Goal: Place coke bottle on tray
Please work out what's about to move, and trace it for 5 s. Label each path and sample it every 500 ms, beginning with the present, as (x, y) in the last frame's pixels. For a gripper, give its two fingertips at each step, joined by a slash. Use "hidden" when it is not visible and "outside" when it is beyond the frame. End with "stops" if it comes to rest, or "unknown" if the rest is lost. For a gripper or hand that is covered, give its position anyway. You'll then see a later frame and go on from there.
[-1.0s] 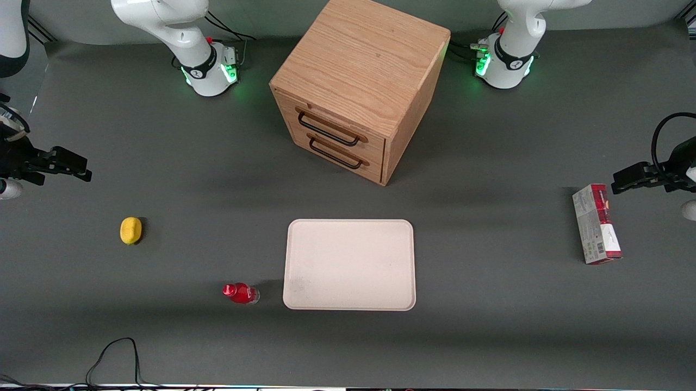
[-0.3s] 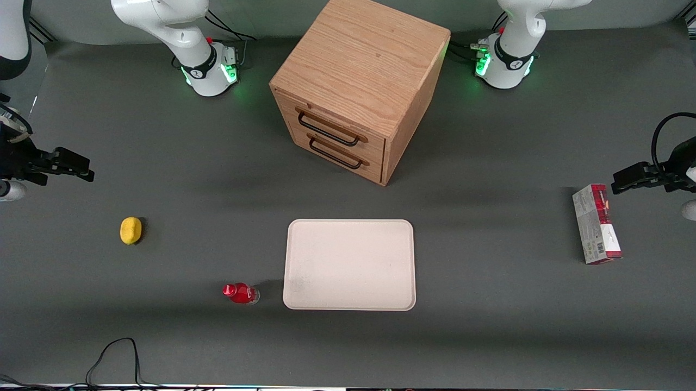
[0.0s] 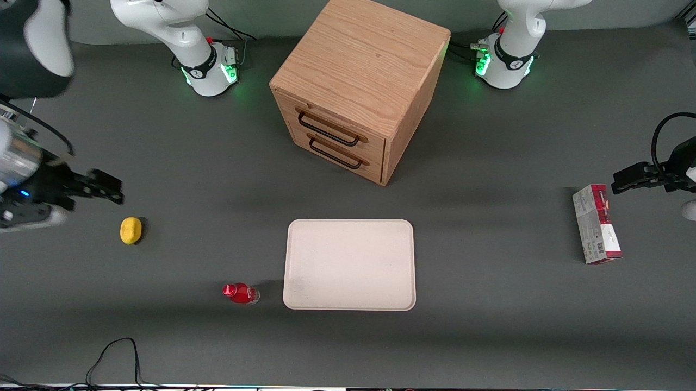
red coke bottle: (240, 293) (240, 293) (240, 293) (240, 293) (240, 293) (240, 293) (240, 293) (240, 293) (231, 294) (201, 262) (214, 240)
gripper: (76, 206)/(121, 200) (150, 255)/(193, 249) (161, 269)/(203, 264) (192, 296)/(229, 292) (212, 294)/(246, 290) (217, 292)/(250, 288) (218, 293)/(247, 290) (227, 293)/(239, 291) (217, 293)/(229, 291) (169, 249)/(183, 247) (198, 230)/(213, 228)

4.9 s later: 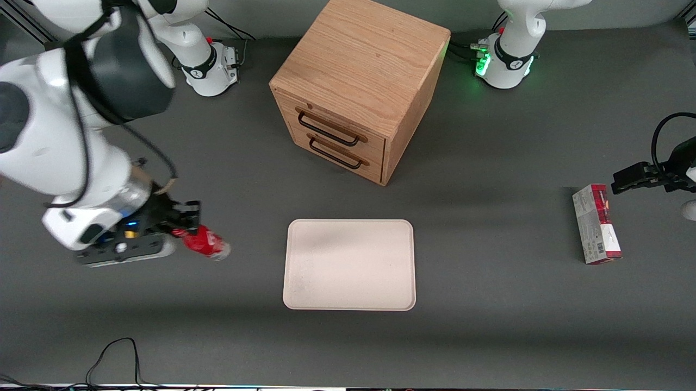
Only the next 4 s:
red coke bottle: (202, 241) (263, 234) (290, 265) (298, 275) stops
gripper: (180, 233)/(196, 231) (256, 218)/(271, 214) (275, 257)/(288, 254) (291, 271)/(302, 269) (283, 273)/(309, 267) (248, 243)/(289, 235) (187, 199)/(233, 193) (84, 194)/(127, 190) (66, 186)/(109, 182)

